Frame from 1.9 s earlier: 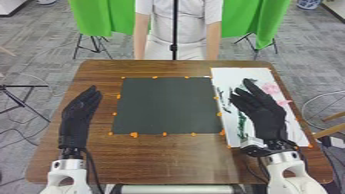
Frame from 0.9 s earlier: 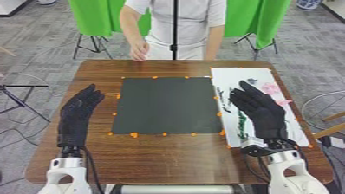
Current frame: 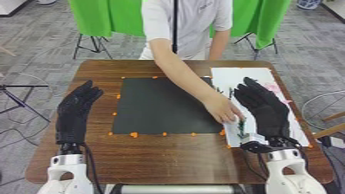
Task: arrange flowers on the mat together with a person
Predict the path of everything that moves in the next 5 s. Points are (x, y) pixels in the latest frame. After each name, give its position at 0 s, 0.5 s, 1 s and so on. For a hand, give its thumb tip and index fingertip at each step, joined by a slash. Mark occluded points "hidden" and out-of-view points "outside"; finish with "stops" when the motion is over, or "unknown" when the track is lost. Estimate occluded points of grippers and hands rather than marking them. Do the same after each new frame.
green leafy sprig: (242, 124) (200, 117) (158, 109) (133, 114) (135, 116) stops
left robot hand: (102, 91)/(91, 81) (102, 92)/(90, 81) (101, 92)/(89, 81) (100, 94)/(89, 82) (101, 95)/(90, 84) (102, 97)/(92, 86) (103, 98)/(95, 87) (104, 99)/(97, 88) stops
right robot hand: (234, 93)/(245, 78) (233, 94)/(244, 79) (232, 94)/(243, 80) (231, 95)/(243, 81) (235, 94)/(247, 80) (247, 95)/(257, 80) (271, 97)/(277, 81) (290, 102)/(296, 87) (293, 117)/(305, 110) (289, 124)/(302, 117) (286, 131)/(296, 126)
human hand: (235, 112)/(244, 119) (198, 105)/(203, 112) (161, 97)/(162, 104) (141, 102)/(137, 110) (141, 105)/(138, 112) (141, 106)/(138, 114) outside outside outside outside outside

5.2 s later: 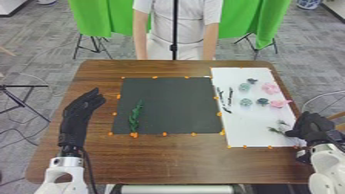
olive branching sprig with buds: (286, 133) (280, 115) (222, 97) (187, 95) (169, 105) (163, 110) (163, 116) (163, 116) (163, 116) (162, 116) (160, 117)
left robot hand: (105, 100)/(98, 88) (105, 100)/(98, 89) (106, 101)/(99, 89) (108, 100)/(101, 89) (110, 99)/(103, 88) (112, 98)/(106, 86) (114, 98)/(108, 86) (112, 100)/(107, 88) (112, 101)/(106, 89) stops
right robot hand: (285, 134)/(294, 129) (281, 115)/(289, 112) (222, 99)/(229, 95) (187, 97)/(194, 92) (170, 105)/(176, 100) (161, 110)/(168, 105) (157, 113)/(168, 104) (174, 110)/(181, 106) (178, 119)/(182, 113) (173, 124)/(175, 116) (169, 124)/(171, 114)

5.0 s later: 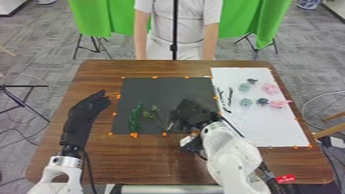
dark V-shaped sprig: (225, 100) (225, 100) (225, 100) (225, 100) (225, 100) (225, 100) (202, 106) (190, 118) stops
left robot hand: (110, 101)/(104, 90) (112, 99)/(106, 88) (115, 97)/(109, 85) (119, 98)/(113, 85) (121, 96)/(116, 85) (122, 97)/(116, 85) (122, 98)/(116, 86) (120, 98)/(115, 87) stops
right robot hand: (169, 124)/(171, 114) (209, 105)/(218, 93) (249, 86)/(265, 72) (242, 91)/(257, 76) (237, 95)/(249, 80) (236, 96)/(247, 81) (236, 97)/(247, 82) (235, 97)/(247, 83) (235, 97)/(247, 83) (235, 97)/(244, 82) (242, 97)/(244, 78)
human hand: outside outside outside (145, 51)/(143, 58) (188, 71)/(189, 79) (223, 95)/(221, 100) (202, 101)/(198, 106) (190, 116)/(185, 120) (177, 90)/(172, 95) (152, 55)/(150, 61) outside

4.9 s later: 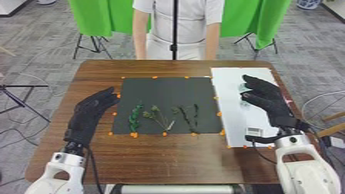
pale blue flower: (246, 102) (246, 102) (246, 102) (245, 102) (242, 104) (228, 90) (174, 78) (134, 90) (125, 103) stops
left robot hand: (119, 99)/(114, 87) (119, 99)/(114, 87) (119, 99)/(114, 87) (120, 99)/(114, 87) (109, 98)/(104, 86) (90, 98)/(83, 86) (84, 101)/(76, 89) (89, 101)/(80, 89) (93, 100)/(84, 88) stops
right robot hand: (241, 96)/(243, 77) (243, 99)/(247, 83) (242, 104)/(245, 90) (242, 106)/(243, 95) (242, 107)/(241, 98) (229, 94)/(228, 84) (177, 82)/(173, 73) (139, 93)/(131, 84) (130, 106)/(122, 96) (125, 105)/(121, 94) (121, 99)/(119, 87)

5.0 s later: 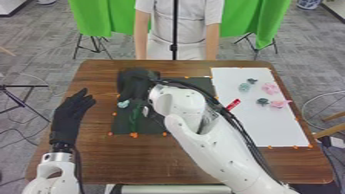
dark blue-grey flower: (263, 102) hidden (263, 102) hidden hidden hidden hidden (240, 92) (209, 94) (169, 96) (137, 97)
left robot hand: (95, 100)/(86, 88) (95, 103)/(86, 91) (100, 102)/(92, 90) (105, 101)/(97, 89) (107, 101)/(99, 89) (107, 100)/(99, 88) (106, 100)/(99, 88) (106, 99)/(98, 87) (104, 100)/(96, 88) (101, 101)/(93, 89) (99, 102)/(91, 90)
right robot hand: (121, 99)/(119, 87) (177, 78)/(176, 69) (246, 79)/(253, 64) (249, 91)/(259, 77) (250, 96)/(262, 82) (252, 96)/(264, 82) stops
human hand: outside outside outside outside (160, 58)/(160, 66) (219, 80)/(218, 88) (251, 91)/(255, 105) (242, 90)/(246, 99) (207, 89)/(208, 95) (168, 87)/(164, 93) (140, 80)/(132, 86)

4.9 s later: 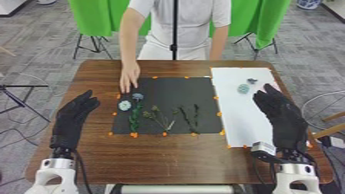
pink flower with stem: hidden hidden (279, 103) (279, 103) (279, 103) (279, 105) (260, 101) (214, 89) (168, 77) (159, 88) (150, 100)
right robot hand: (254, 97)/(265, 85) (254, 97)/(265, 85) (277, 98)/(280, 80) (278, 104)/(278, 91) (278, 107)/(279, 95) (278, 109)/(279, 99) (260, 104)/(261, 97) (215, 92)/(215, 84) (170, 79)/(169, 71) (161, 90)/(160, 81) (152, 101)/(150, 92)
human hand: (136, 86)/(128, 92) (153, 57)/(148, 62) outside outside outside outside outside outside outside outside outside

